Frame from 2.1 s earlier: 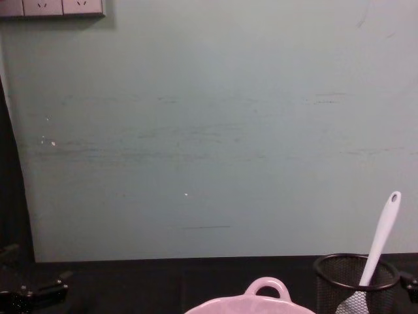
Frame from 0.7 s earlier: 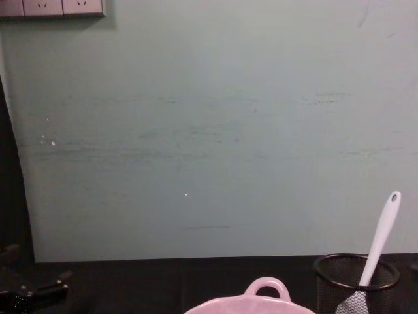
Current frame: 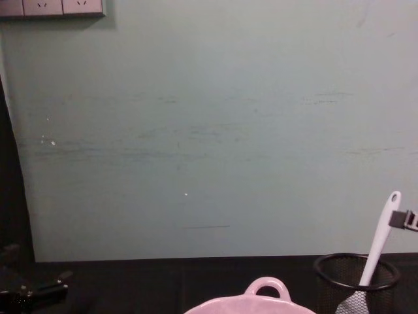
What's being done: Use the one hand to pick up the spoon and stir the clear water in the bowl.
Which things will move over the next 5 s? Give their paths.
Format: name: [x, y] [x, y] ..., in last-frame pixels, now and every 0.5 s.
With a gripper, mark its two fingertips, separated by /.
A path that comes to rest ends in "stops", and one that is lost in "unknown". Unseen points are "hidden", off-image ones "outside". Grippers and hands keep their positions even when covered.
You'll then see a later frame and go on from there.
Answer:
white silicone spatula: [370, 268] [370, 268] [370, 268] [367, 259] [358, 220] [352, 176] [353, 179] [353, 179] [336, 177] [294, 171] [234, 238]
robot's right gripper: [393, 218]/outside [361, 204]/[384, 230] [366, 208]/[381, 222] [375, 210]/[380, 212] [355, 158]/[360, 157] [343, 117]/[348, 116] [344, 119]/[349, 117] [344, 119]/[349, 118] [344, 119]/[349, 118] [285, 107]/[290, 107] [224, 174]/[230, 173]

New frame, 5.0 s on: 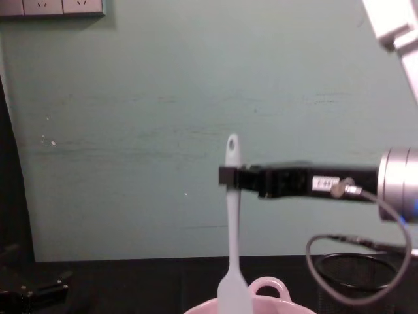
white silicone spatula: [234, 238] [212, 274] [242, 257] [261, 263] [237, 280] [227, 273] [267, 256] [246, 276] [254, 272] [261, 268] [269, 264]
robot's right gripper: [224, 174]/[230, 173] [200, 211]/[206, 210] [228, 198]/[234, 196] [259, 204]/[264, 202] [216, 219]/[222, 216] [206, 212]/[211, 211] [257, 201]/[263, 199] [231, 214]/[236, 212] [196, 213]/[202, 211] [239, 198]/[244, 197] [256, 204]/[262, 203]

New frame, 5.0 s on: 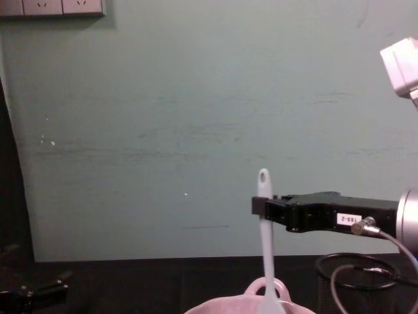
white silicone spatula: [269, 264] [252, 263] [236, 261] [224, 264] [214, 268] [209, 267] [239, 257] [259, 258] [224, 273] [222, 265] [259, 249]
robot's right gripper: [256, 204]/[262, 203] [206, 211]/[212, 209] [218, 202]/[223, 201] [254, 196]/[259, 195] [225, 209]/[230, 206] [194, 204]/[200, 202] [238, 198]/[244, 198] [248, 199]/[253, 197] [198, 215]/[204, 211] [213, 202]/[218, 202] [252, 192]/[257, 191]

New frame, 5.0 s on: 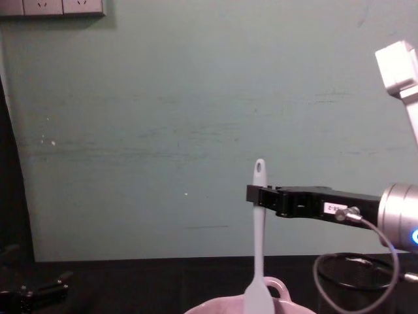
white silicone spatula: [259, 249] [243, 273] [217, 271] [234, 259] [251, 259] [218, 274] [229, 272] [241, 269] [254, 261] [274, 230] [293, 199]
robot's right gripper: [252, 192]/[257, 191] [224, 212]/[230, 209] [188, 211]/[194, 209] [229, 198]/[235, 197] [237, 204]/[243, 200] [189, 214]/[195, 210] [198, 203]/[204, 201] [248, 190]/[254, 188] [223, 211]/[229, 209] [198, 188]/[204, 186] [250, 117]/[256, 117]

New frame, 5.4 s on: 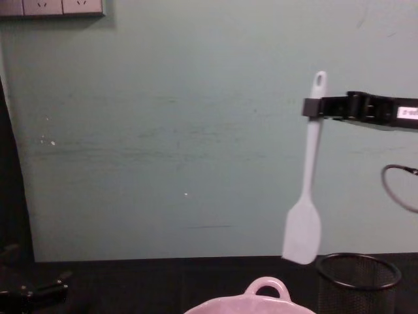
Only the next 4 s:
white silicone spatula: [309, 174] [349, 187] [353, 225] [350, 254] [352, 260] [362, 267] stops
robot's right gripper: [308, 107]/[313, 108] [361, 118]/[365, 119] [349, 171]/[354, 171] [344, 199]/[349, 199] [348, 200]/[361, 202] [353, 217]/[382, 223] [371, 217]/[411, 221] [415, 213]/outside [417, 259]/outside

